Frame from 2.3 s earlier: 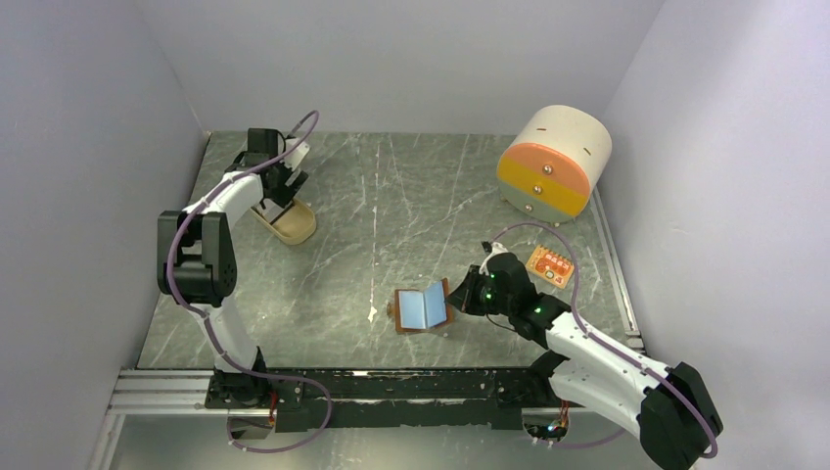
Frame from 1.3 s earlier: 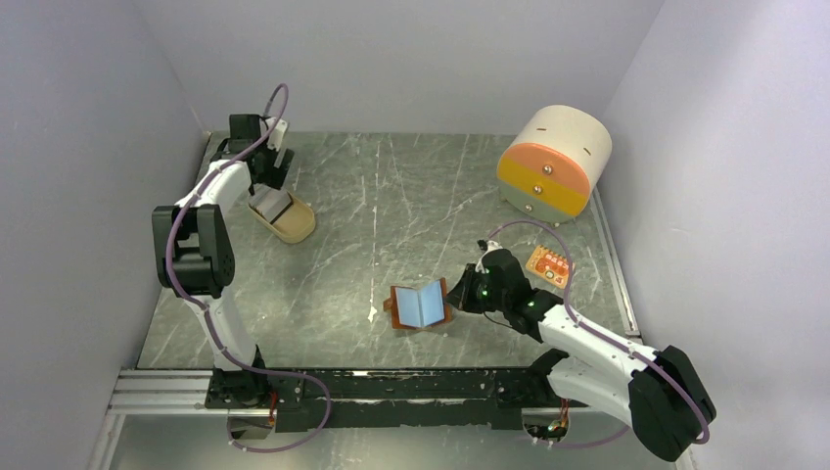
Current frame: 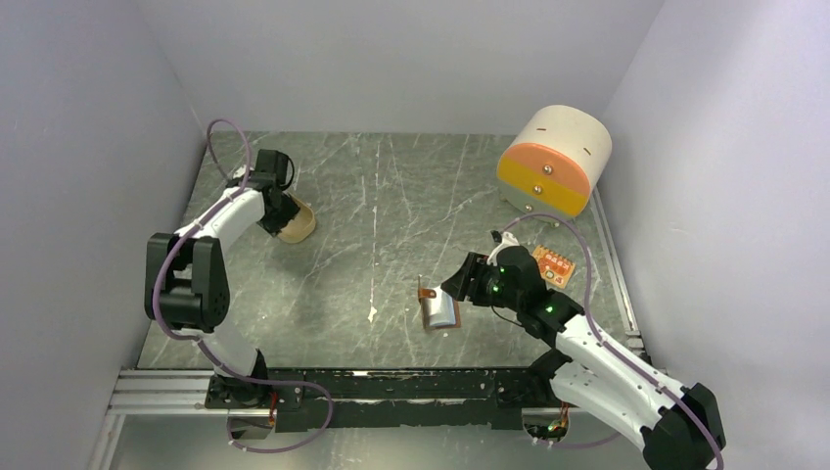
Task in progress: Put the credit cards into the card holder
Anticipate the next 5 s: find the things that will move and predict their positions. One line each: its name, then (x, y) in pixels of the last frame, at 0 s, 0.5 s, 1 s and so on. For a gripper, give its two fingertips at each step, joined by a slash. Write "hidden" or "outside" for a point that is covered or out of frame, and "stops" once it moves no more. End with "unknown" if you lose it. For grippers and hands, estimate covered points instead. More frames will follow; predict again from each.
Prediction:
beige oval tray with cards: (288, 217) (289, 218) (298, 218) (328, 212) (372, 214) (403, 220) (412, 224) (429, 232) (443, 238) (453, 240) (454, 241)
grey credit card with black stripe: hidden hidden hidden hidden hidden (405, 212) (415, 216) (432, 224) (447, 230) (458, 232) (459, 232)
robot's left gripper: (281, 230)/(291, 219) (279, 241)/(287, 231) (287, 239)/(288, 238) (316, 229)/(317, 229) (351, 230)/(351, 229) (383, 236)/(383, 236) (389, 237)/(389, 237) (398, 240)/(399, 240) (423, 249)/(423, 249) (423, 233)/(441, 235) (432, 269)/(461, 280)
robot's right gripper: (443, 285)/(461, 288) (444, 283)/(461, 285) (446, 284)/(463, 286) (447, 284)/(464, 287) (451, 284)/(468, 287) (453, 284)/(471, 288) (454, 285)/(471, 288) (455, 284)/(472, 288) (456, 284)/(473, 287) (457, 285)/(473, 288) (465, 285)/(481, 290)

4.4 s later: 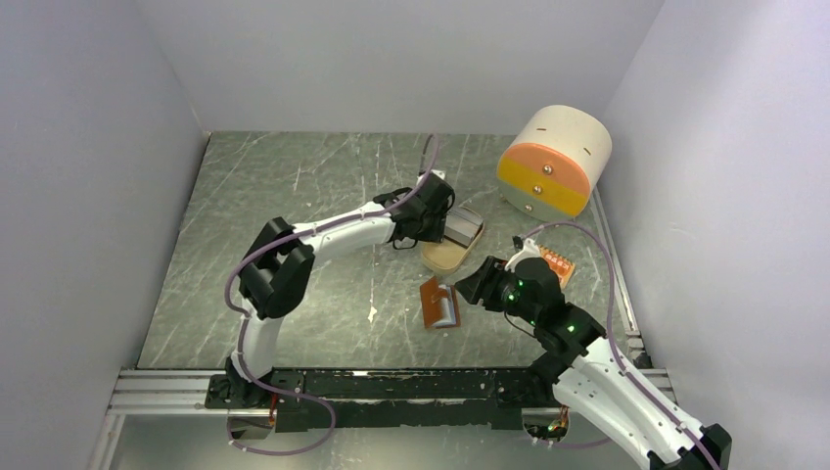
brown card holder with blue sleeves: (440, 305) (440, 305) (437, 306) (426, 306) (424, 306) (423, 307) (411, 302) (398, 295) (403, 303) stops
robot's left gripper: (424, 234)/(441, 237) (429, 258)/(457, 267) (425, 294)/(455, 307) (410, 299)/(417, 301) (373, 297)/(383, 295) (415, 296)/(440, 304) (404, 305)/(413, 308) (381, 296)/(381, 296) (388, 317)/(389, 317) (389, 316)/(389, 316) (387, 322)/(400, 317)
robot's right gripper: (457, 284)/(473, 288) (463, 286)/(478, 290) (483, 278)/(498, 286) (472, 280)/(487, 287) (451, 294)/(464, 299) (458, 282)/(472, 289) (463, 280)/(477, 287) (448, 288)/(461, 294) (431, 297)/(442, 301) (427, 301)/(434, 304) (429, 297)/(430, 297)

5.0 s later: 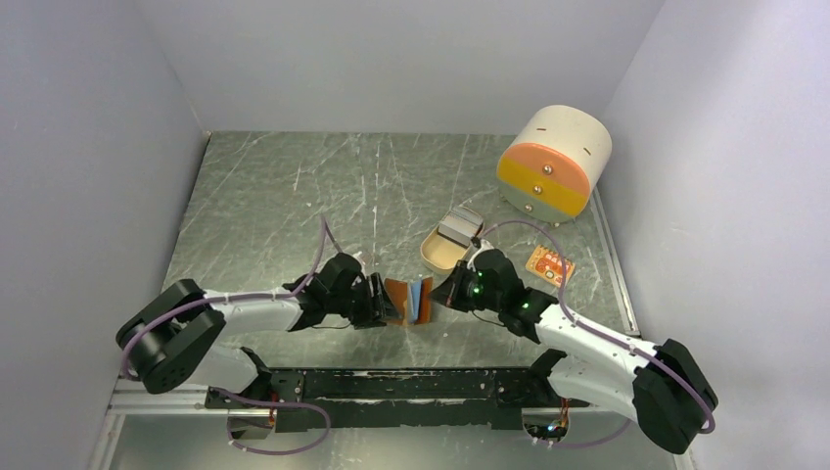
robot's left gripper: (386, 322)/(401, 315) (385, 302)/(406, 298) (386, 300)/(408, 300) (383, 298)/(392, 298) (376, 300)/(395, 301) (366, 311)/(389, 311) (377, 310)/(397, 311) (392, 308)/(393, 308) (395, 305)/(396, 305) (388, 316)/(391, 315) (390, 317)/(391, 317)
robot's right gripper: (429, 296)/(430, 296) (431, 297)/(431, 297) (431, 295)/(431, 295) (436, 304)/(436, 304) (437, 305)/(437, 305) (438, 307)/(438, 307) (438, 307)/(438, 307) (436, 297)/(446, 298) (409, 299)/(413, 299) (427, 316)/(431, 316) (426, 262)/(440, 258)

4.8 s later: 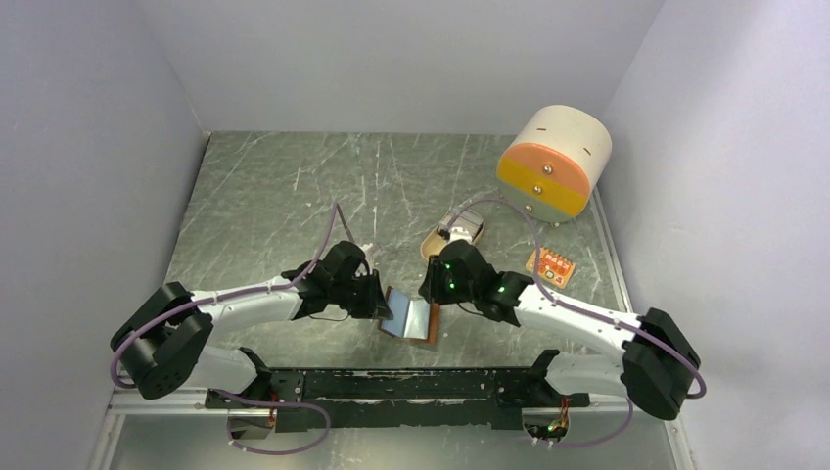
grey credit card with black stripe: (456, 232) hidden hidden hidden hidden hidden hidden hidden hidden (429, 274) (421, 308)
robot's right gripper: (420, 290)/(429, 289) (440, 230)/(460, 223) (443, 234)/(464, 218) (449, 234)/(472, 213) (455, 228)/(471, 214) (457, 225)/(469, 214) (459, 220)/(467, 213) (454, 219)/(456, 218) (442, 228)/(442, 227) (431, 273)/(431, 273) (424, 306)/(424, 306)

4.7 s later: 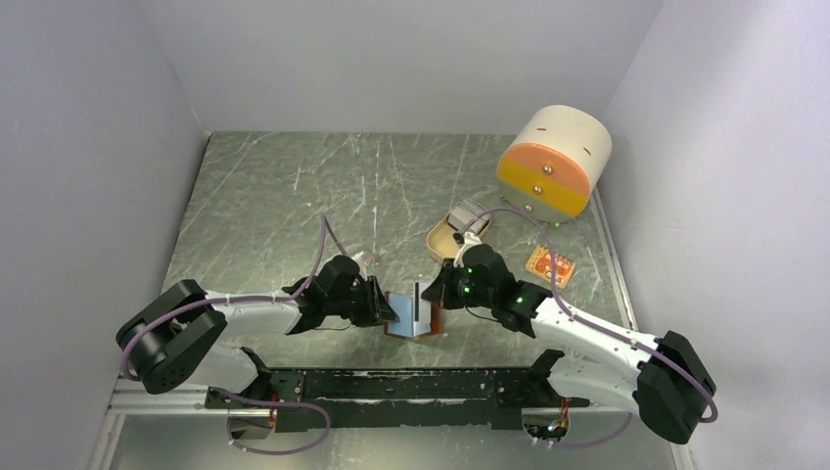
grey credit card with black stripe: (421, 302) (421, 311) (421, 317) (423, 316) (425, 319) (426, 319) (426, 321) (425, 324) stops
robot's right gripper: (423, 294)/(424, 294) (423, 310)/(423, 310) (425, 311)/(426, 312) (426, 306)/(426, 307) (430, 310)/(430, 311) (431, 310)/(431, 311) (428, 313)/(428, 314) (427, 316)/(428, 316) (427, 319)/(427, 320) stops

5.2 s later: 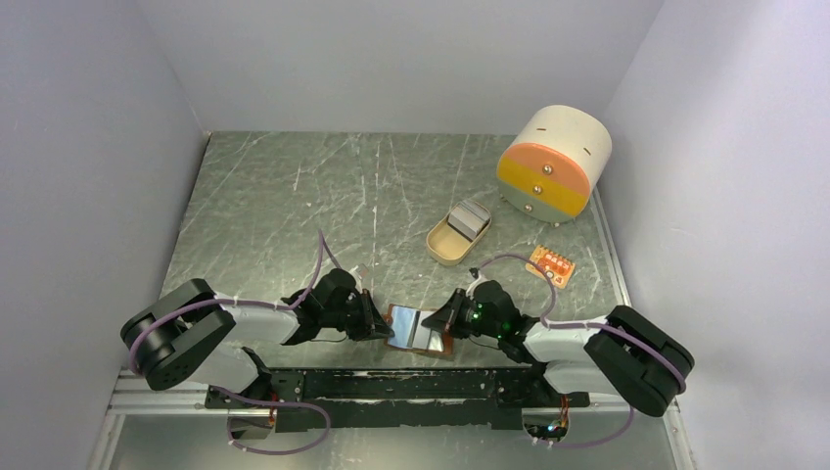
grey credit card with black stripe: (423, 330) (421, 331) (420, 332) (411, 331) (410, 329) stops
robot's right gripper: (423, 323)/(423, 323) (421, 315)/(432, 321) (420, 322)/(431, 328) (412, 320)/(423, 326) (412, 322)/(425, 327) (405, 321)/(414, 325) (410, 325)/(422, 330) (408, 330)/(417, 334) (407, 330)/(414, 333) (405, 328)/(411, 331) (412, 327)/(419, 329)

